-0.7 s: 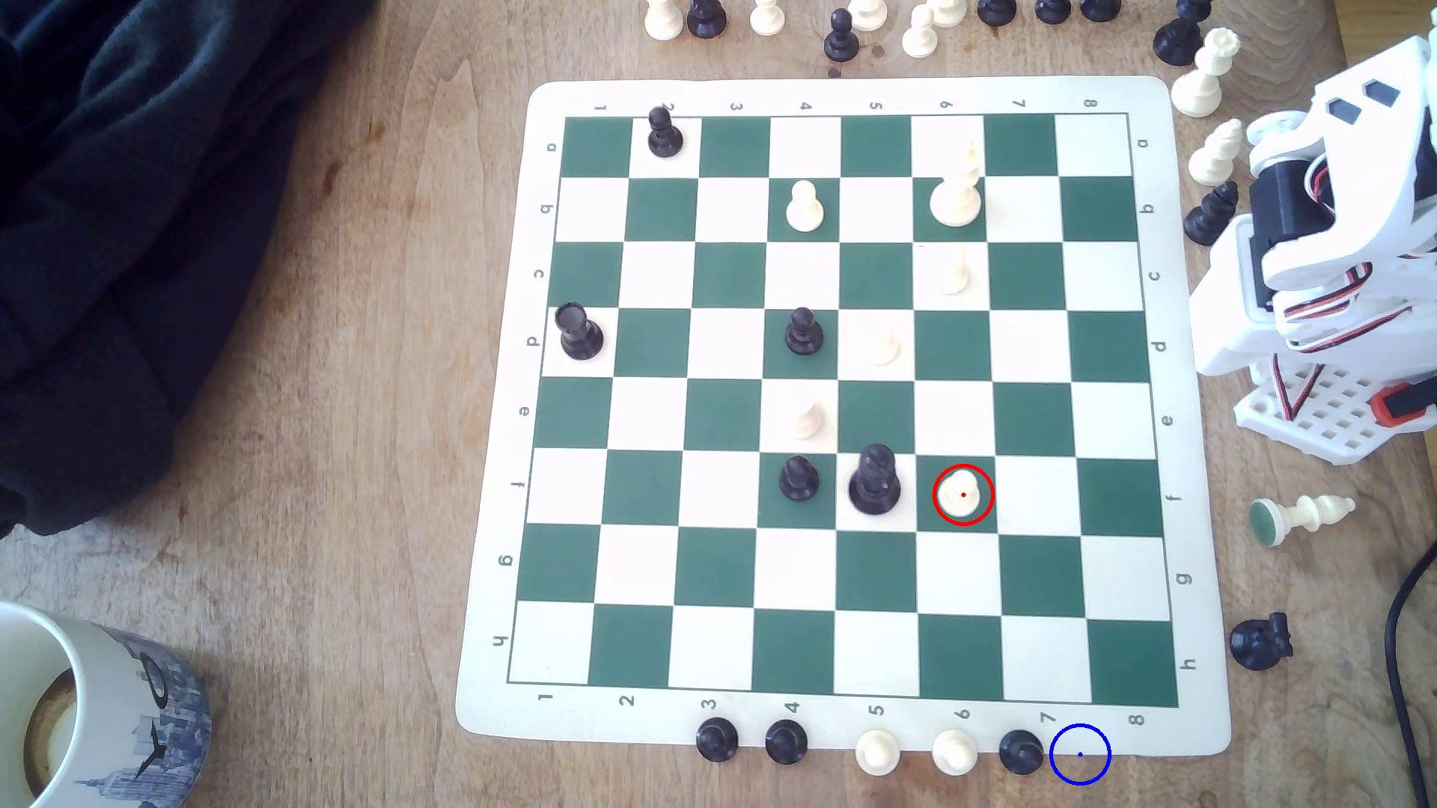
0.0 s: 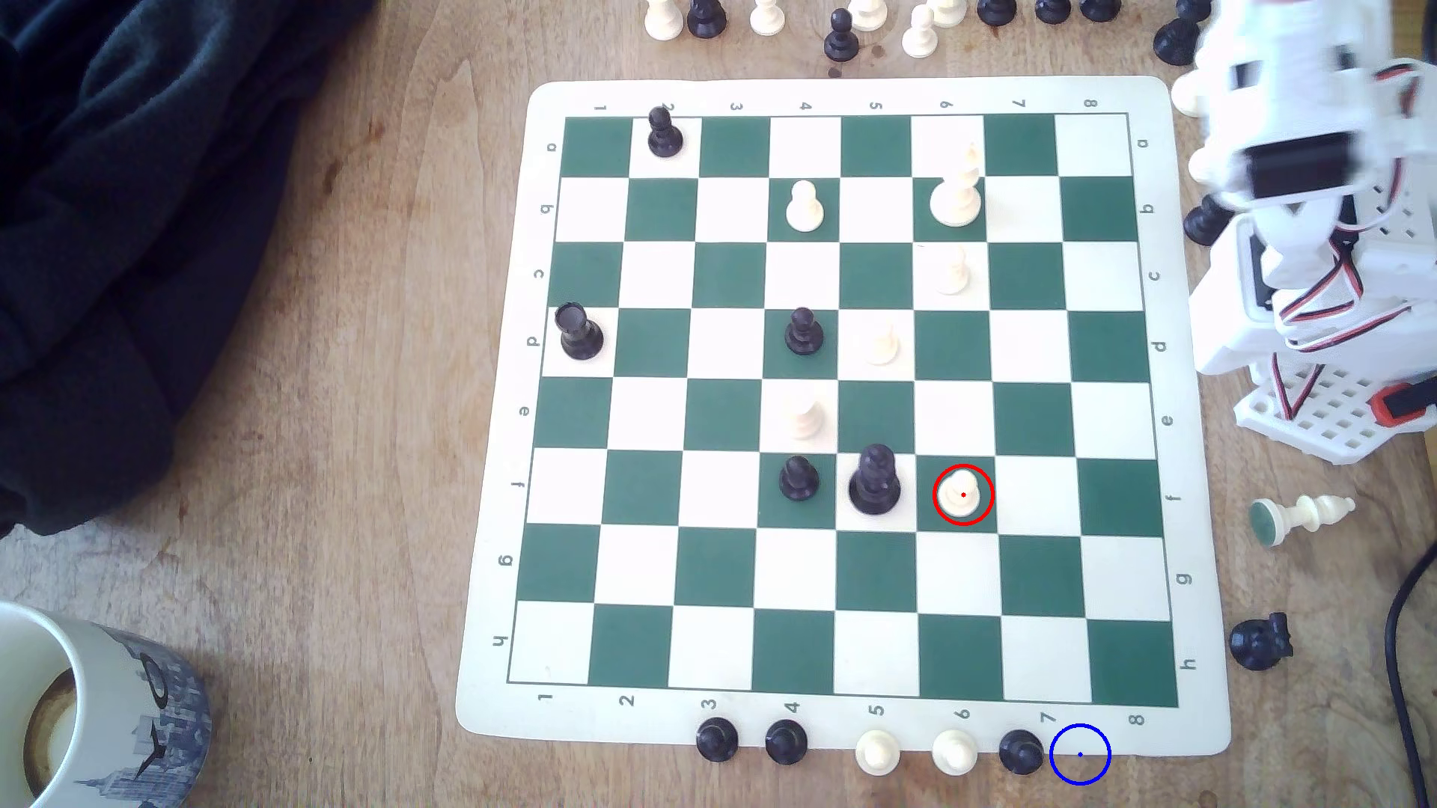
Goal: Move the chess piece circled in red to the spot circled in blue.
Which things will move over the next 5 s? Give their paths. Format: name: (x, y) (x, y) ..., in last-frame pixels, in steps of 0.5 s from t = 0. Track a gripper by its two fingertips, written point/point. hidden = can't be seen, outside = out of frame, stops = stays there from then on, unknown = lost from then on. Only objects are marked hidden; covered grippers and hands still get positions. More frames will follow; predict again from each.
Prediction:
gripper: outside (878, 116)/(879, 105) (953, 242)/(953, 242) (992, 410)/(992, 407) (985, 438)/(981, 404) (962, 483)/(954, 438) (959, 490)/(952, 450) (962, 510)/(953, 472) (955, 513)/(950, 494) (968, 503)/(965, 489) (1101, 617)/(1090, 603)

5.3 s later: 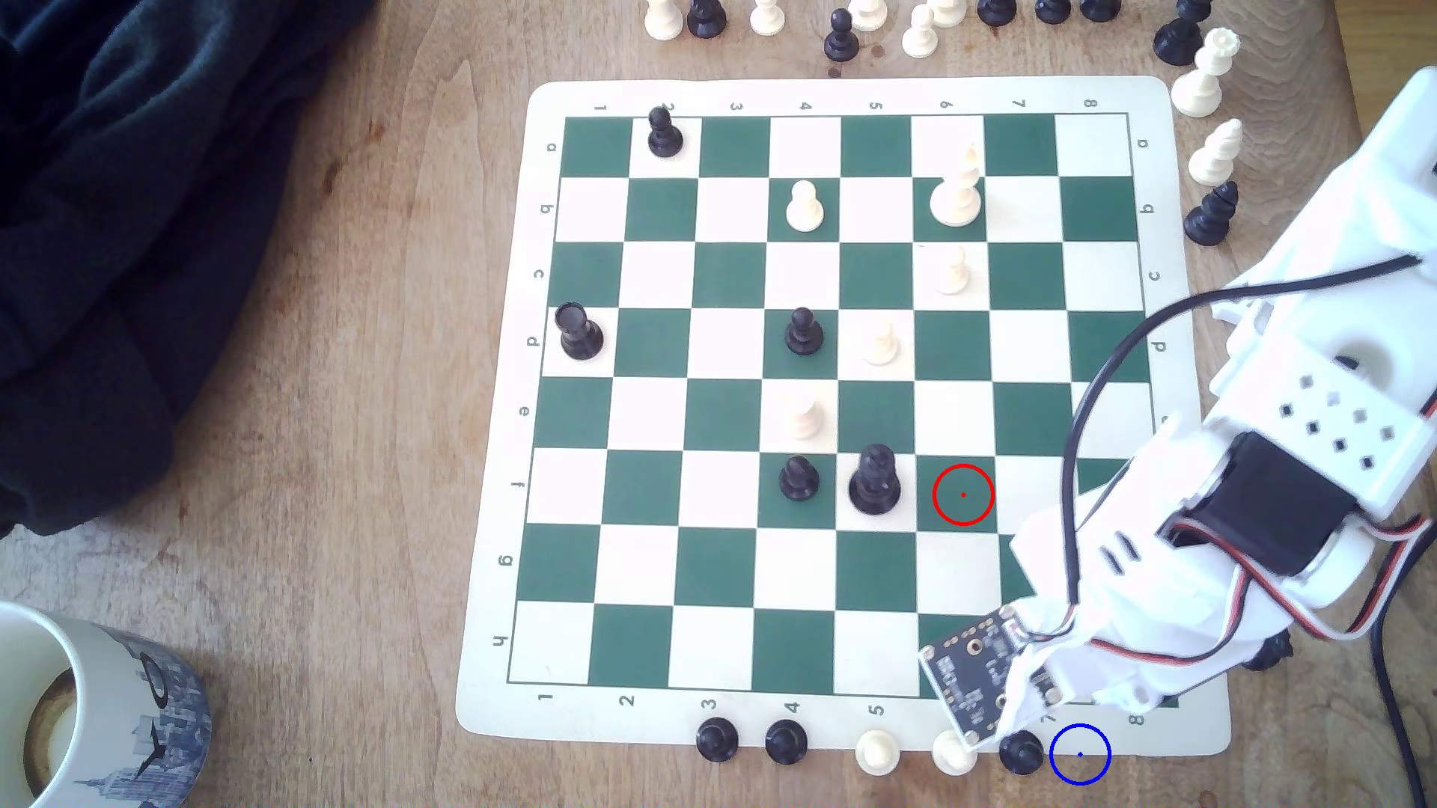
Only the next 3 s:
gripper: (1094, 683)/(1082, 670) (1124, 740)/(1111, 728) (1110, 771)/(1098, 759) (1096, 779)/(1084, 767) (1104, 786)/(1092, 774) (1102, 785)/(1090, 773) (1098, 787)/(1057, 747)

